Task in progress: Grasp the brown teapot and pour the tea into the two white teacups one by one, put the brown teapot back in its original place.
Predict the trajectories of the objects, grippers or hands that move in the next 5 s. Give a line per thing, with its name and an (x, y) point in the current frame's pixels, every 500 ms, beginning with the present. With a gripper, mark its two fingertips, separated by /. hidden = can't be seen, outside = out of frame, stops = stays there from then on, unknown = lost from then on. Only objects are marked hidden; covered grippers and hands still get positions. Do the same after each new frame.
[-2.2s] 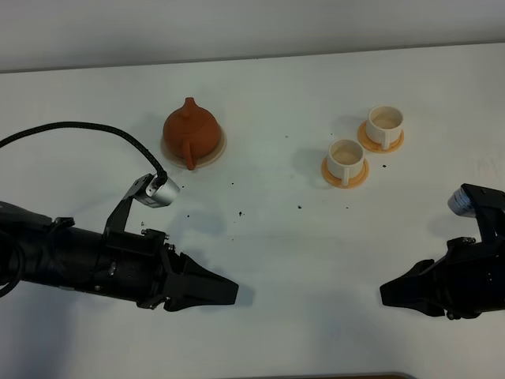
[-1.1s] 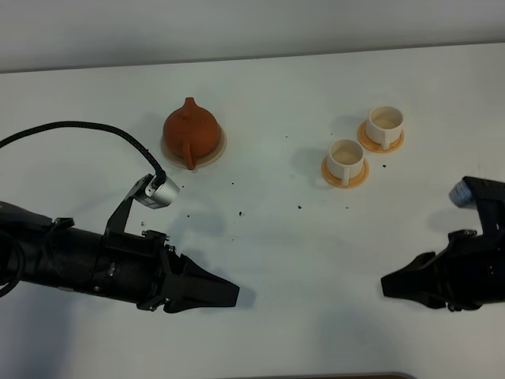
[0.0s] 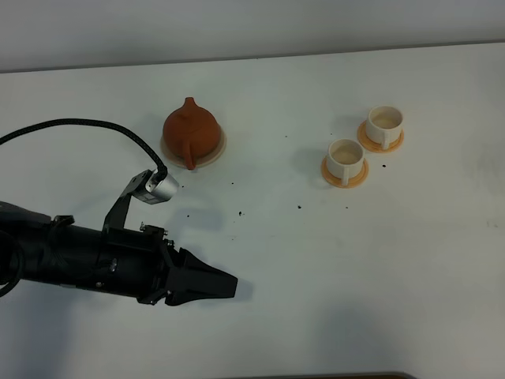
left gripper: (234, 297)/(238, 279) (234, 295)/(238, 277) (230, 287)/(234, 269) (227, 282)/(230, 266) (224, 278)/(227, 262) (220, 262)/(222, 247) (177, 214)/(188, 203) (96, 160)/(124, 159) (101, 141)/(129, 139) (146, 146)/(171, 145) (158, 144)/(183, 143)

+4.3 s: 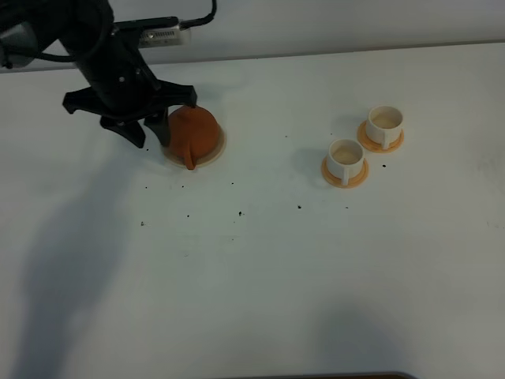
left gripper: (141, 147)/(166, 145) (154, 144)/(179, 144) (167, 142)/(191, 142) (158, 146)/(183, 146) (160, 154)/(184, 155) (166, 161)/(190, 162) (170, 162)/(193, 163) (170, 159)/(194, 159) (172, 156)/(195, 156) (173, 156)/(194, 156) (177, 153)/(190, 153)

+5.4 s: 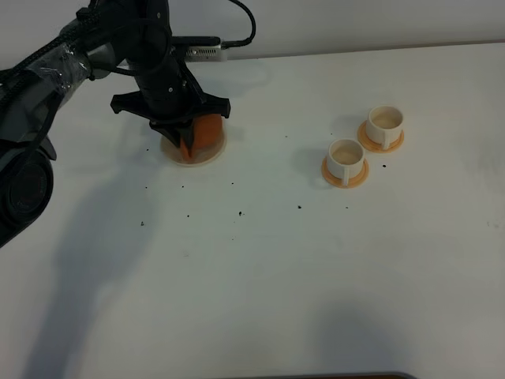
brown teapot: (194, 122) (210, 90) (270, 97) (290, 92) (298, 93) (312, 96) (338, 92) (343, 90) (347, 89) (352, 85) (357, 80)
left gripper: (178, 147)/(189, 147) (188, 115)/(197, 117) (239, 121)/(248, 118) (257, 106)/(260, 101) (266, 105)/(267, 98) (281, 104)/(281, 97) (307, 95)/(307, 88) (313, 89)/(313, 82) (318, 83)/(320, 77) (324, 77)/(327, 70) (330, 69)/(333, 64)

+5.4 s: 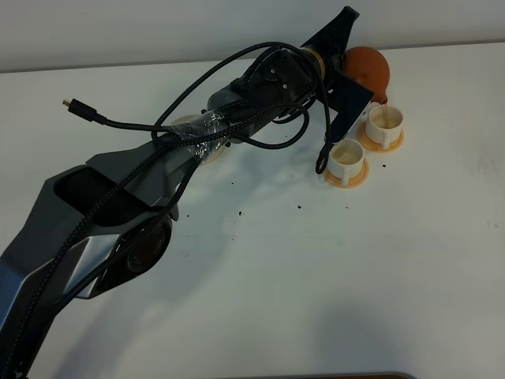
brown teapot: (361, 75) (363, 71) (364, 69) (367, 69) (372, 69) (374, 68) (375, 68) (375, 68) (375, 68) (374, 69) (367, 72)
left gripper: (335, 63)/(339, 58) (338, 58)/(342, 53) (341, 54)/(346, 49) (345, 53)/(350, 48) (350, 52)/(355, 47) (352, 51)/(357, 47) (353, 51)/(357, 47) (352, 52)/(357, 47) (352, 52)/(357, 48) (349, 55)/(354, 50) (339, 63)/(343, 57)

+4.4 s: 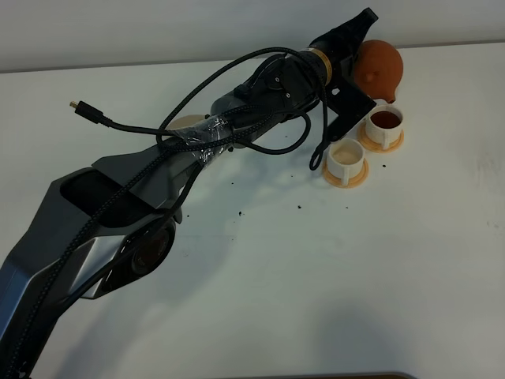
brown teapot: (376, 69) (369, 71) (348, 78) (322, 96) (302, 108) (281, 109) (280, 120) (291, 121) (300, 120) (300, 120) (306, 113)
left gripper: (352, 53)/(357, 48) (342, 61)/(346, 55) (317, 75)/(318, 68) (291, 104)/(291, 97) (273, 120)/(273, 113) (252, 119)/(253, 112) (249, 124)/(250, 116) (260, 117)/(262, 111) (270, 110)/(273, 104) (271, 107)/(275, 101) (277, 100)/(281, 93)

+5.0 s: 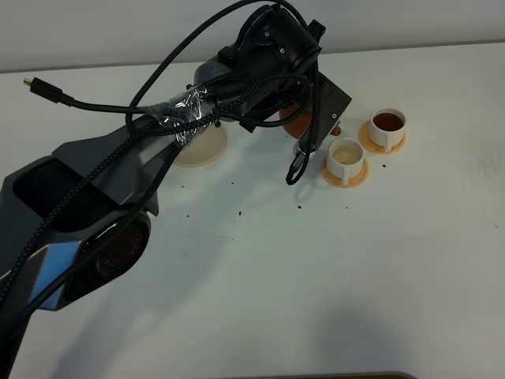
brown teapot: (306, 113) (301, 117) (291, 120) (279, 125) (289, 116) (302, 112) (310, 114) (317, 110) (324, 105) stops
left gripper: (277, 99)/(281, 93) (272, 104)/(276, 97) (262, 108)/(266, 101) (250, 113)/(254, 107) (260, 103)/(264, 97) (274, 96)/(278, 90) (284, 95)/(288, 89) (293, 90)/(298, 84) (303, 83)/(308, 78) (308, 79)/(314, 75) (311, 77)/(317, 73)

